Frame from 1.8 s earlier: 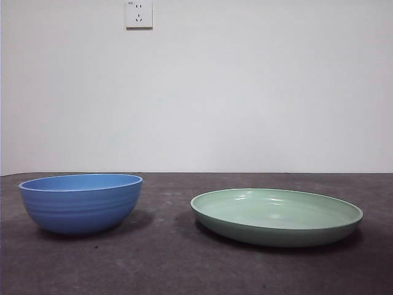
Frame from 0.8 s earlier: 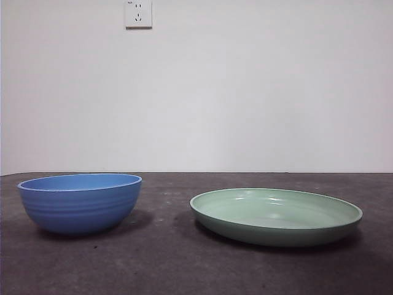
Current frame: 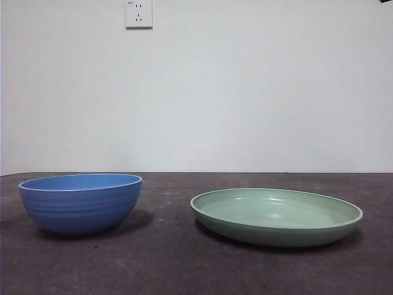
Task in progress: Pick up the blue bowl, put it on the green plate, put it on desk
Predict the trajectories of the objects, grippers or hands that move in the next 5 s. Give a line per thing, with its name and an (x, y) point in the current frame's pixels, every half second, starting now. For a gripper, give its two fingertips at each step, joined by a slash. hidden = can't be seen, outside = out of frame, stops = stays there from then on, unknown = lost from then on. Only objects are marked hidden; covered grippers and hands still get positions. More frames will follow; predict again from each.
blue bowl: (80, 203) (80, 203) (80, 203) (80, 203) (80, 203) (80, 203) (80, 203) (121, 144) (204, 131) (263, 175) (270, 195)
left gripper: outside outside (5, 16)/(0, 42) (3, 24)/(0, 50) (28, 83)/(0, 110) (52, 143)/(2, 171) (54, 195)/(19, 211) (83, 139)/(73, 144) (164, 124)/(155, 128) (221, 166)/(213, 168) (236, 182)/(216, 185)
right gripper: outside (366, 5)/(392, 22) (376, 22)/(392, 45) (385, 37)/(392, 60) (384, 36)/(392, 60) (384, 36)/(392, 59) (384, 36)/(392, 59) outside outside outside outside

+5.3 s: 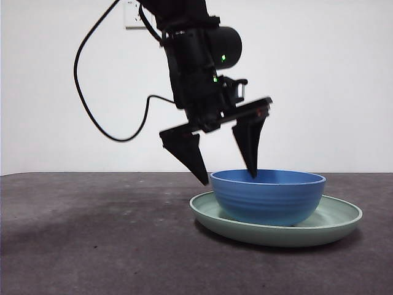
blue bowl: (268, 197) (268, 197) (268, 197) (268, 197) (268, 197) (268, 197) (268, 197) (268, 199) (241, 175) (182, 173) (159, 197)
green plate: (276, 217) (276, 217) (276, 217) (276, 217) (276, 217) (276, 217) (276, 217) (276, 220) (248, 196) (188, 193) (163, 218)
left gripper: (254, 178)/(206, 184) (220, 51)/(170, 63) outside outside outside outside outside outside outside outside outside
right gripper: outside outside outside outside outside (361, 147)/(391, 168) (340, 194)/(375, 209) (336, 212)/(347, 216) (307, 187)/(314, 188) (255, 180)/(262, 181) (225, 193)/(244, 200)

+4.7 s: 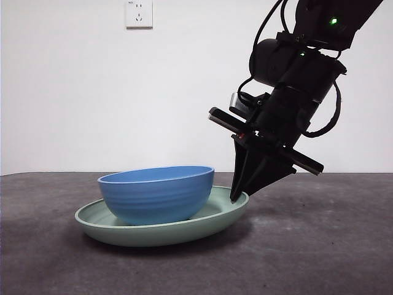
right gripper: (233, 200)/(241, 200) (218, 186)/(246, 200) (245, 78)/(301, 95) outside outside outside outside outside outside outside outside

